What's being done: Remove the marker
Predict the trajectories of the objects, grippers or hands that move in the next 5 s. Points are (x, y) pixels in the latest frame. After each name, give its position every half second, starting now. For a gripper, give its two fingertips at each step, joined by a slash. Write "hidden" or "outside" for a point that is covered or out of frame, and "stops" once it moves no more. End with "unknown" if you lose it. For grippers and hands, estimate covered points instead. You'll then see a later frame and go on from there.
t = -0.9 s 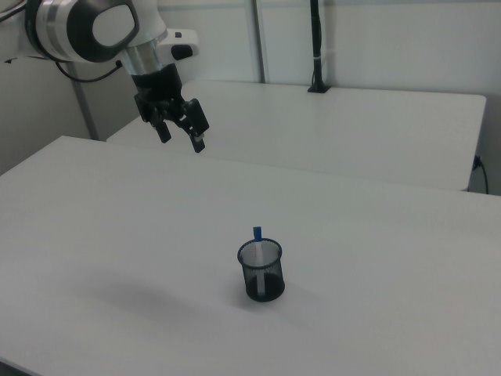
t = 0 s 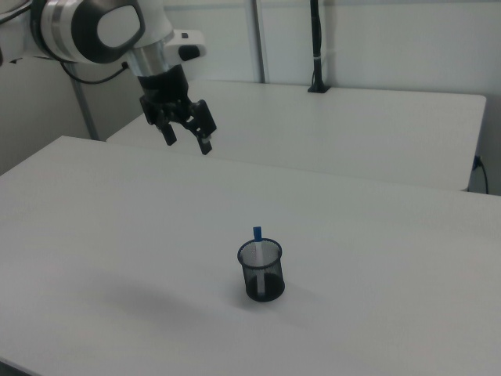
blue and white marker: (259, 262) (259, 262) (259, 262) (258, 260) (245, 222) (233, 196) (231, 207) (229, 218) (231, 222) (234, 226) (236, 230)
black mesh pen holder: (261, 270) (261, 270) (261, 270) (261, 270) (255, 269) (250, 268) stops
gripper: (206, 151)/(175, 143) (251, 182)/(211, 178) (271, 227)/(235, 222) (274, 240)/(254, 236) (271, 216)/(264, 215) (234, 161)/(227, 158) (230, 187)/(225, 185) (244, 199)/(239, 198) (252, 213)/(244, 211) (252, 160)/(226, 151) (205, 124)/(177, 115)

